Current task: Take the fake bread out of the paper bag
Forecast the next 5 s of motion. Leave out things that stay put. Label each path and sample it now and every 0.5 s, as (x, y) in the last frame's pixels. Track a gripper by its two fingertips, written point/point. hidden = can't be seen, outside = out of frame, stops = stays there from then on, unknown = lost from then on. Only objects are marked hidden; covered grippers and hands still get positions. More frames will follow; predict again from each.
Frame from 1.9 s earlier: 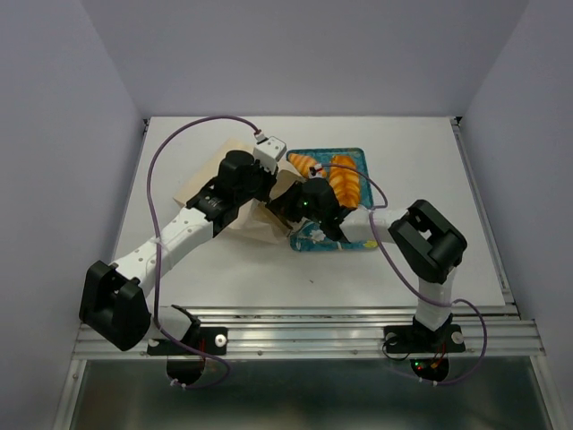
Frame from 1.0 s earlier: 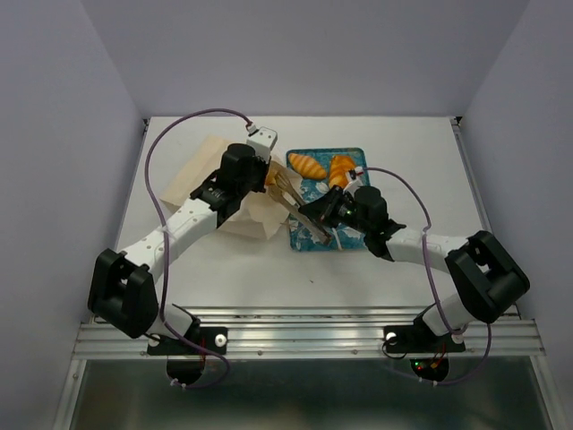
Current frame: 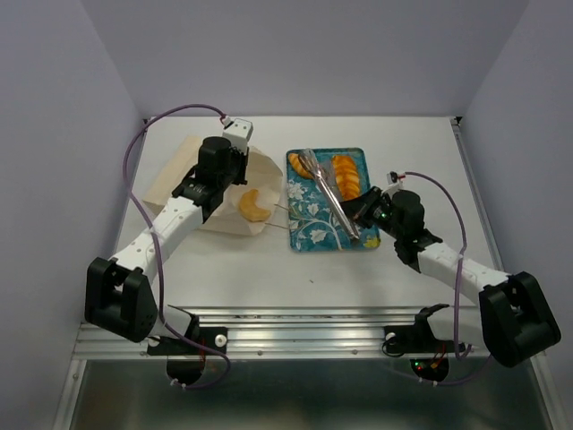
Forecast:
metal tongs: (329, 193) (402, 180) (398, 191) (396, 191) (400, 195) (385, 178) (336, 210) (308, 223) (302, 225) (297, 230) (297, 227)
robot's right gripper: (336, 205)/(336, 205) (410, 192)/(410, 192) (406, 193)/(428, 209) (388, 194)/(412, 207) (394, 193)/(408, 200) (394, 175)/(405, 179) (334, 217)/(341, 212) (305, 232)/(313, 220) (298, 236)/(304, 221) (295, 243)/(300, 226) (293, 238)/(299, 222)

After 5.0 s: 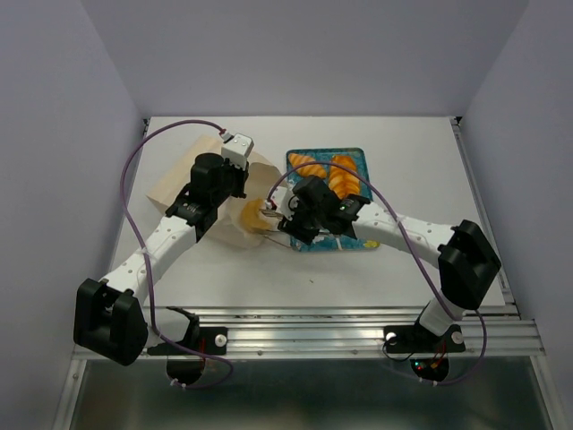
tan paper bag: (219, 192) (218, 193) (207, 193) (204, 193) (204, 193) (203, 193) (202, 193) (199, 193) (193, 190) (184, 184) (182, 184)
crescent-shaped fake croissant: (253, 217) (252, 199) (277, 178) (309, 177) (307, 203) (308, 217) (319, 205) (318, 199) (313, 194) (305, 190) (305, 190)
metal tongs: (297, 227) (295, 219) (323, 204) (353, 202) (356, 219) (358, 229) (364, 217) (369, 208) (391, 194) (418, 179) (416, 188)
robot's left gripper: (248, 173)/(248, 173) (246, 173)/(246, 173) (237, 170)/(237, 170) (234, 169)/(234, 169) (234, 169)/(234, 169) (233, 170)/(233, 170) (231, 169)/(231, 169) (227, 166)/(227, 166) (218, 164)/(218, 164) (214, 146)/(214, 146) (204, 147)/(230, 143)
robot's right gripper: (293, 236)/(299, 221) (290, 224)/(294, 217) (318, 208)/(322, 206) (347, 204)/(348, 206) (351, 217)/(350, 222) (348, 226)/(348, 235) (359, 212)/(358, 227) (364, 205)/(364, 216) (380, 188)/(384, 197) (413, 179)/(421, 184) (409, 186)/(433, 196)

